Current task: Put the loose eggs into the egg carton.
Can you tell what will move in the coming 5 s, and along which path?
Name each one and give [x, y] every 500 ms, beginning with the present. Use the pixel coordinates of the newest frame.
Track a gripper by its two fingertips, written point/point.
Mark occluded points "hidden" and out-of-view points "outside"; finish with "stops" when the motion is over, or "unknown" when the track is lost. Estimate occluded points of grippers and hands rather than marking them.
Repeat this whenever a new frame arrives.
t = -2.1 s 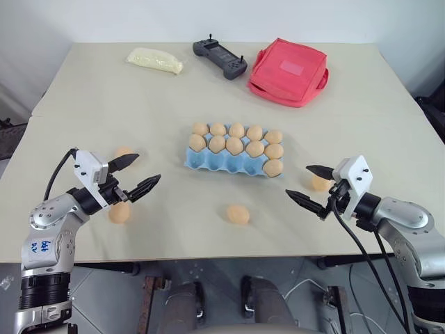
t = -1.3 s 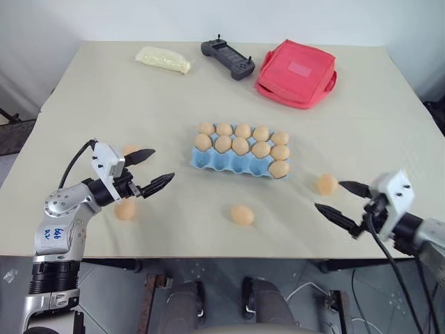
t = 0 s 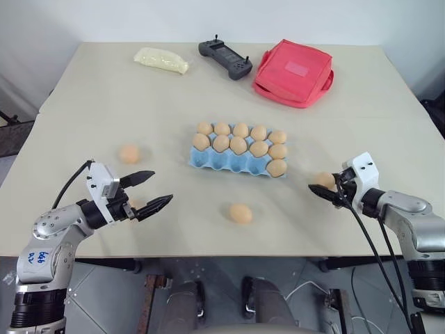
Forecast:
brown egg: [325, 182] [299, 146] [258, 149] [252, 162] [254, 164] [251, 163] stops
brown egg: [241, 214] [238, 213] [238, 214] [236, 213] [239, 215] [236, 213] [237, 213] [236, 211] [234, 186] [231, 150] [230, 161]
brown egg: [129, 209] [124, 211] [122, 213] [120, 212] [121, 213] [119, 212] stops
brown egg: [129, 154] [127, 155] [124, 156] [123, 156] [125, 157] [123, 156] [123, 155] [122, 156] stops
left gripper: [155, 172]/[173, 196] [156, 170]/[175, 193] [155, 167]/[175, 189] [155, 165]/[175, 187] [156, 161]/[175, 184] [146, 172]/[163, 198] [146, 191]/[160, 219] [145, 190]/[161, 219] [146, 186]/[163, 213] [149, 182]/[167, 208] [141, 177]/[162, 202]
right gripper: [330, 175]/[308, 185] [304, 139]/[282, 152] [264, 143]/[246, 154] [254, 140]/[234, 159] [305, 175]/[290, 202] [304, 201]/[296, 234] [251, 192]/[249, 225] [234, 200]/[231, 228] [235, 177]/[227, 196] [235, 139]/[223, 158] [248, 136]/[236, 165]

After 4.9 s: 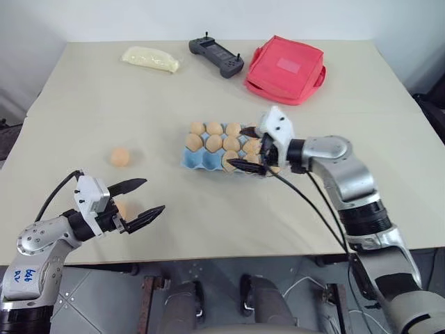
brown egg: [117, 211] [115, 213] [116, 212] [116, 212] [118, 211] [125, 184] [193, 141] [203, 147] [208, 153] [213, 157] [215, 157]
left gripper: [147, 180]/[165, 206] [120, 165]/[146, 186] [103, 177]/[136, 188] [106, 197]/[140, 202] [115, 198]/[145, 202] [132, 173]/[146, 176] [202, 130]/[212, 138] [198, 129]/[211, 140] [184, 123]/[202, 137] [152, 125]/[176, 142] [76, 173]/[108, 180]
right gripper: [239, 131]/[226, 160] [284, 152]/[276, 184] [276, 155]/[270, 186] [269, 158]/[266, 188] [266, 158]/[263, 188] [273, 157]/[268, 186] [281, 156]/[272, 186] [284, 157]/[274, 187] [286, 157]/[274, 186] [286, 157]/[274, 186] [280, 154]/[270, 184]

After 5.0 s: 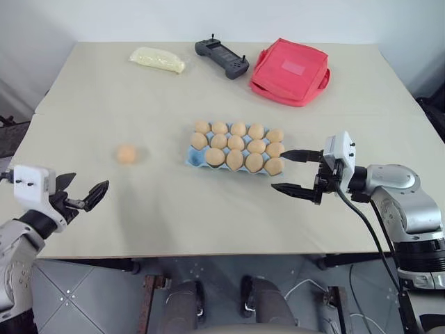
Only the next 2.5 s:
brown egg: [127, 154] [125, 154] [123, 154] [132, 150] [184, 144] [194, 156]
left gripper: [76, 173]/[108, 180] [86, 150]/[117, 156] [117, 147]/[143, 152] [129, 143]/[148, 149] [183, 136]/[200, 148] [189, 136]/[208, 152]

